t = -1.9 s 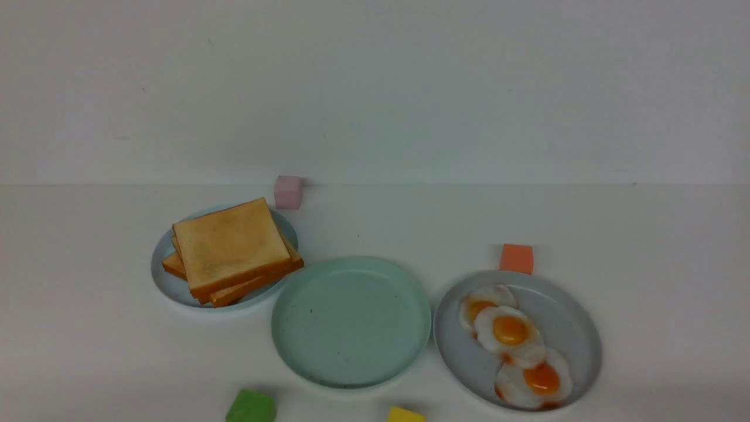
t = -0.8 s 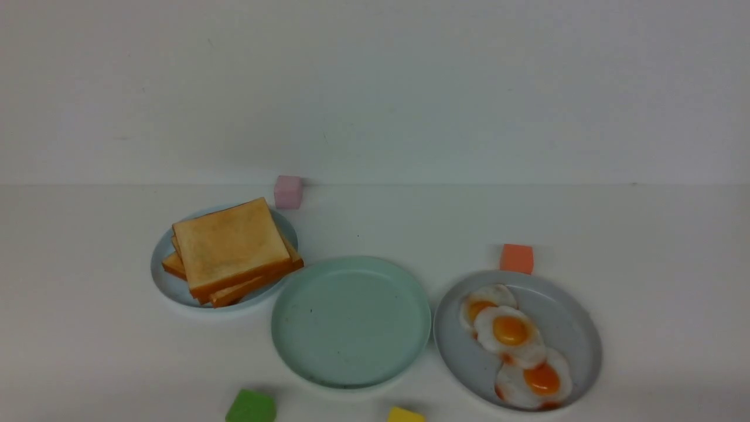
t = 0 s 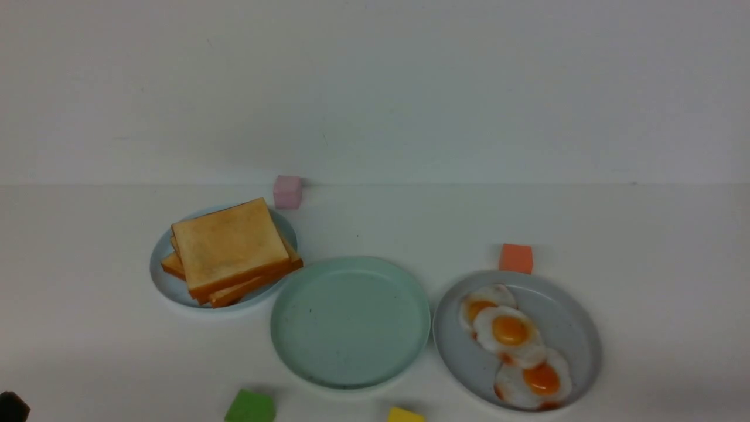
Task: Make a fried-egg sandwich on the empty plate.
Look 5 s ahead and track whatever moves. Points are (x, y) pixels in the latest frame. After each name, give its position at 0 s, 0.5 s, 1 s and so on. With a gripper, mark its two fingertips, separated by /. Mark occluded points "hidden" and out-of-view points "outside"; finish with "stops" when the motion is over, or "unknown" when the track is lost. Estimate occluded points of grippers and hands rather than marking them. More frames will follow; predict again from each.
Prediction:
toast slice: (231, 247) (231, 247) (231, 247) (231, 247) (231, 247) (231, 247) (226, 237) (218, 220) (353, 268) (350, 308) (349, 326)
robot's left gripper: outside/(16, 411) outside outside (73, 264)/(102, 252) (146, 247)/(167, 235) (170, 264)/(200, 243) (192, 262)/(209, 248) (176, 221)/(180, 219) (307, 257)/(311, 256) (313, 301)/(321, 299) (266, 258)/(299, 249)
robot's right gripper: outside outside outside (708, 291)/(736, 301) (645, 294)/(666, 301) (642, 292)/(663, 299) (642, 292)/(663, 298) (641, 298)/(662, 304) stops

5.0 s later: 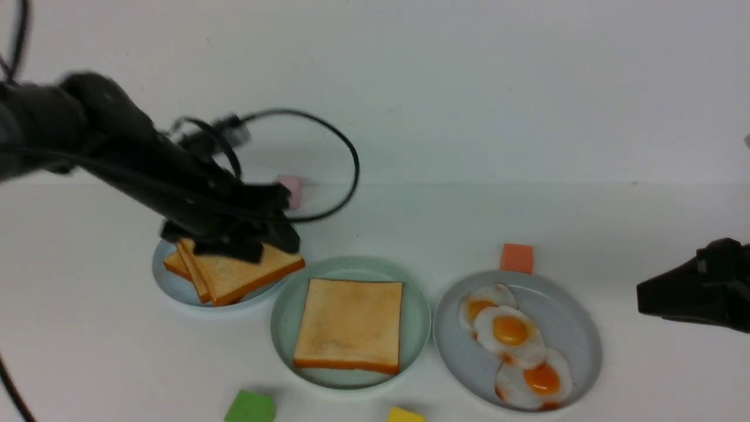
fried egg: (510, 335) (510, 335) (510, 335) (510, 335) (506, 329) (514, 274) (343, 297) (345, 318) stops
robot's left gripper: (266, 258)/(299, 249) (318, 315)/(322, 318) (304, 384)/(304, 384) (306, 380)/(306, 380) (306, 380)/(306, 380) (281, 377)/(281, 377) (168, 371)/(168, 371) (160, 390)/(160, 390) (188, 348)/(189, 348) (178, 270)/(180, 269) (188, 269)/(210, 255)
robot's right gripper: (639, 299)/(659, 304) (597, 310)/(617, 313) (546, 306)/(565, 311) (523, 315)/(541, 321) (524, 323)/(527, 324) (532, 262)/(533, 262) (366, 269)/(367, 269) (355, 302)/(365, 298) (369, 207)/(400, 194) (448, 289)/(482, 269) (460, 323)/(493, 302)

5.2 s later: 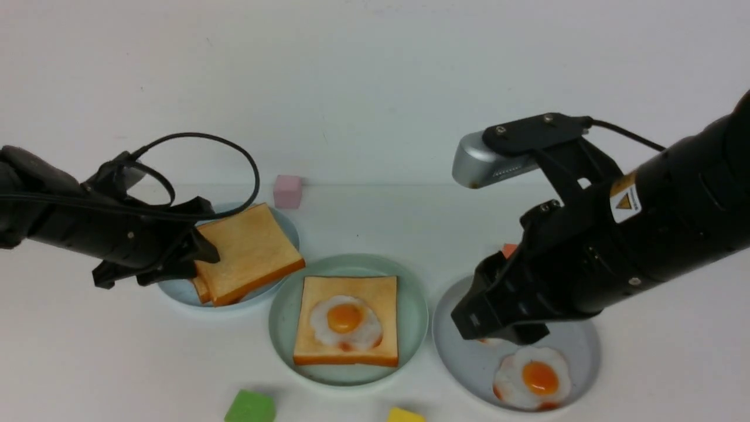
toast slice: (241, 254) (275, 243) (315, 248) (345, 294) (346, 302) stops
robot's left gripper: (197, 270)/(217, 256) (218, 263)/(221, 261) (295, 257)/(296, 257) (305, 292)/(306, 292) (296, 297)/(317, 289) (284, 254)/(311, 247) (293, 295)/(293, 295) outside outside outside outside
robot's right gripper: (460, 327)/(493, 306) (454, 334)/(488, 314) (474, 362)/(507, 340) (475, 362)/(508, 340) (472, 357)/(506, 335) (550, 288)/(551, 287) (698, 352)/(698, 352) outside stops

